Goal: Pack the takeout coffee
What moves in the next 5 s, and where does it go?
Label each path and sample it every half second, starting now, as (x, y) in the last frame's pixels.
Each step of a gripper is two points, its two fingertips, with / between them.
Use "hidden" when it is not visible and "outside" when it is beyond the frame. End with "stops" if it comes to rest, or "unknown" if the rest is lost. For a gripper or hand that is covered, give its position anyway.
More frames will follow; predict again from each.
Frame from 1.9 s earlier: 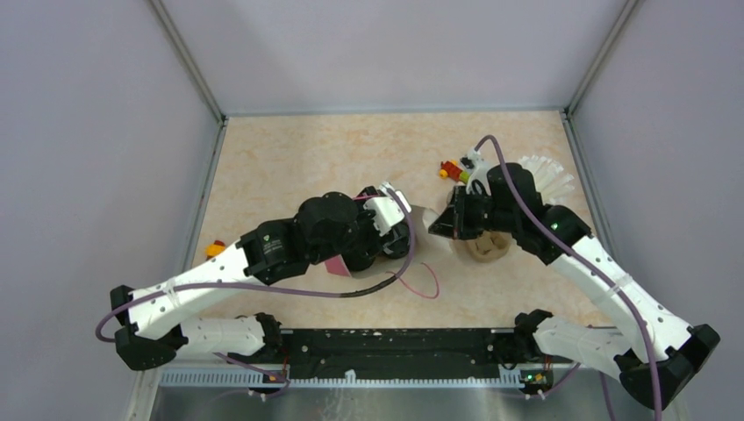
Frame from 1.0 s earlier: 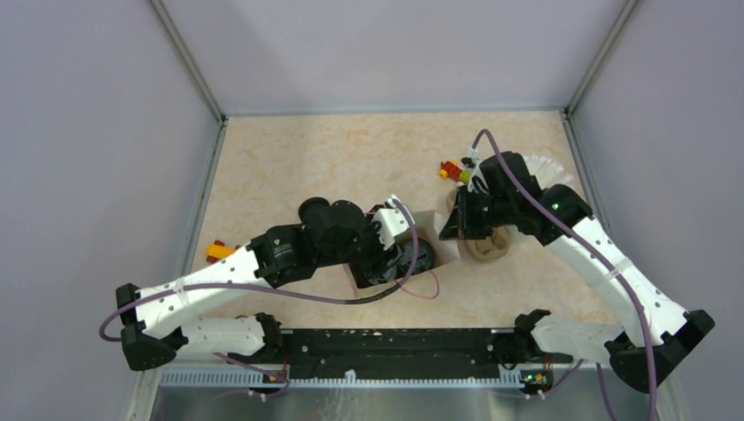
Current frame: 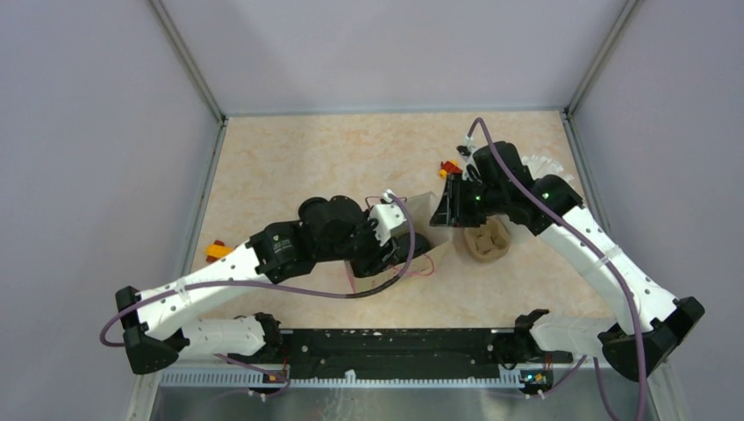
white wrapped straw: (534, 192) hidden hidden hidden hidden hidden hidden hidden hidden (534, 190) (543, 178)
robot's left gripper: (389, 242)/(398, 260) (388, 233)/(398, 253) (375, 195)/(399, 230) (334, 145)/(375, 170) (278, 158)/(324, 164) (265, 177)/(309, 183) (271, 175)/(315, 184) (276, 170)/(319, 182) (279, 170)/(322, 183) (280, 171)/(322, 184) (282, 177)/(324, 190)
robot's right gripper: (432, 221)/(441, 222) (428, 207)/(441, 208) (422, 187)/(443, 187) (443, 167)/(473, 166) (480, 184)/(503, 183) (507, 189)/(519, 190) (511, 195)/(521, 195) (520, 203)/(524, 203) (523, 208)/(524, 208) (538, 176)/(538, 176) (559, 157)/(559, 157)

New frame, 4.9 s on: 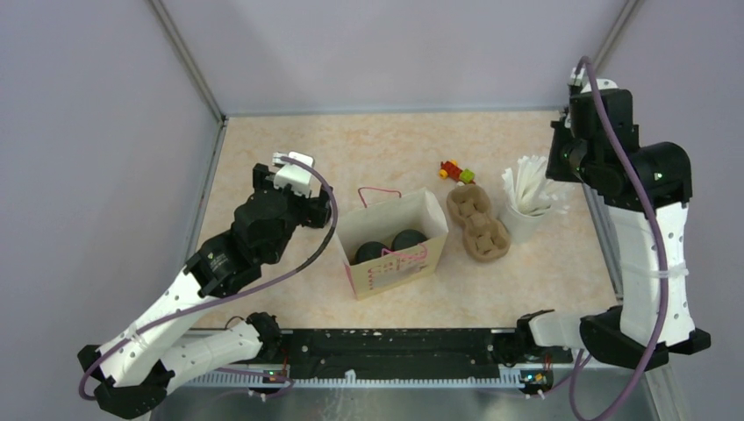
white wrapped straw: (539, 183) (557, 157) (533, 147) (460, 174) (421, 206) (397, 211) (389, 231) (387, 237) stops
robot's left gripper: (283, 177)/(324, 191) (280, 176)/(322, 189) (282, 175)/(323, 188) (286, 172)/(327, 185) (288, 171)/(329, 185) (280, 172)/(322, 185) (279, 174)/(321, 187) (267, 178)/(309, 190) (269, 181)/(311, 193) (263, 184)/(305, 197) (264, 188)/(306, 200)
robot's right gripper: (555, 162)/(555, 162) (591, 142)/(591, 142) (568, 133)/(568, 133) (496, 179)/(496, 179) (465, 192)/(465, 192) (436, 183)/(436, 183) (445, 158)/(455, 162) (500, 175)/(511, 177) (538, 188)/(551, 194) (538, 193)/(545, 198) (531, 184)/(539, 188)

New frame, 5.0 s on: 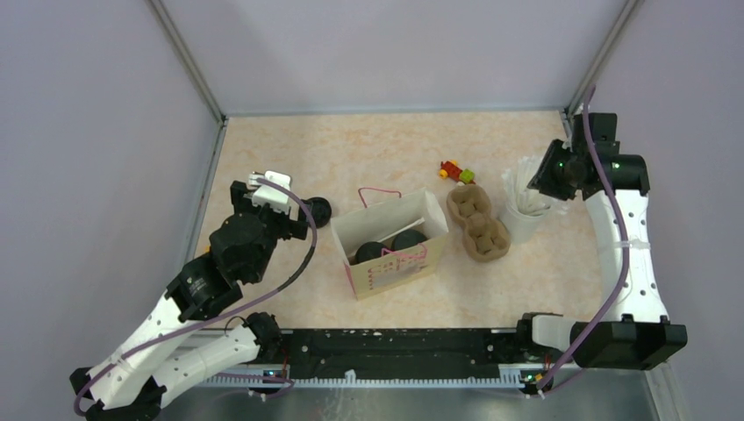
white wrapped straw: (531, 198) (531, 198) (531, 198) (537, 189) (554, 175) (544, 173) (509, 174) (479, 190) (467, 184) (443, 192) (412, 208)
robot's right gripper: (531, 185)/(539, 188) (527, 190)/(534, 192) (532, 190)/(532, 190) (551, 175)/(551, 175) (588, 150)/(588, 150) (572, 153)/(572, 153) (533, 159)/(533, 159) (509, 165)/(509, 165) (499, 152)/(499, 152) (474, 158)/(474, 158) (411, 168)/(415, 169)

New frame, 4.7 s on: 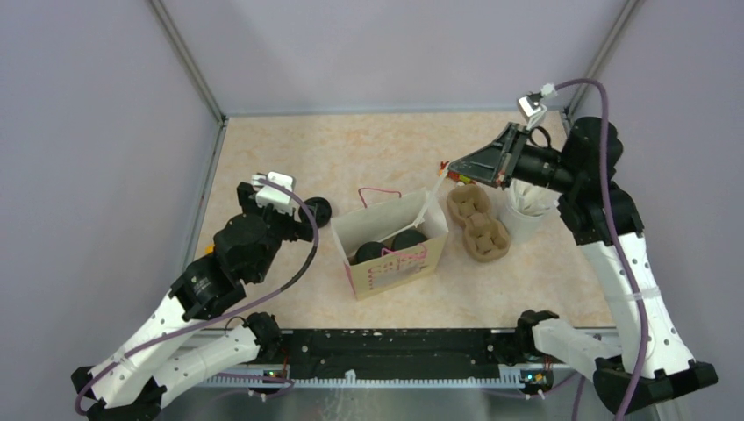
white wrapped straw: (431, 197) (395, 218) (366, 236) (366, 236) (366, 236) (366, 236) (366, 236) (367, 236) (369, 234) (372, 232) (377, 230)
robot's left gripper: (274, 191)/(315, 203) (270, 188)/(312, 199) (258, 161)/(303, 171) (265, 188)/(306, 199) (259, 206)/(301, 207) (238, 207)/(280, 205) stops
robot's right gripper: (448, 165)/(448, 165) (414, 171)/(421, 172) (416, 161)/(424, 161) (414, 170)/(425, 165) (354, 227)/(356, 211) (347, 235)/(345, 221) (349, 240)/(347, 227) (346, 234)/(345, 229) (348, 238)/(346, 229) (344, 237)/(343, 231) (357, 231)/(357, 230)

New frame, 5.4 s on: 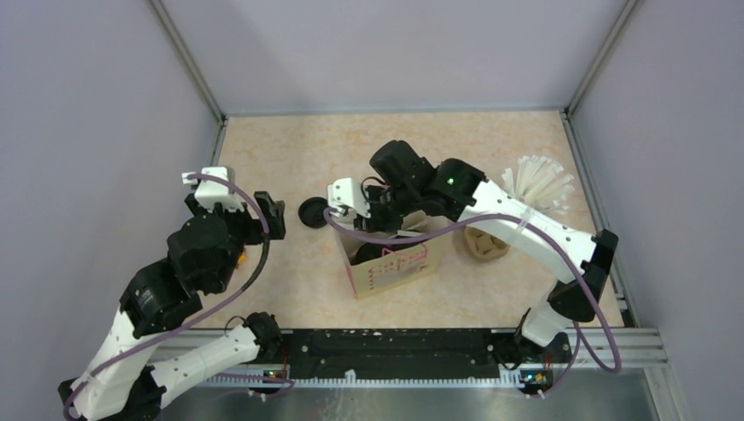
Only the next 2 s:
paper bag with pink handles: (391, 243) (406, 234) (418, 223) stops
coffee cup with black lid: (372, 257) (388, 242) (407, 218) (410, 212) (409, 212)
coffee cup with black lid: (408, 247) (421, 249) (429, 238) stops
white wrapped straw: (380, 230) (402, 227) (420, 201) (423, 195) (423, 193)
robot's left gripper: (241, 201)/(284, 200) (243, 169)/(287, 178) (264, 162)/(308, 176) (278, 161)/(320, 171) (278, 171)/(318, 181)
robot's right gripper: (366, 230)/(365, 218) (380, 204)/(394, 168) (375, 202)/(396, 174) (413, 162)/(452, 155) (462, 168)/(500, 171)

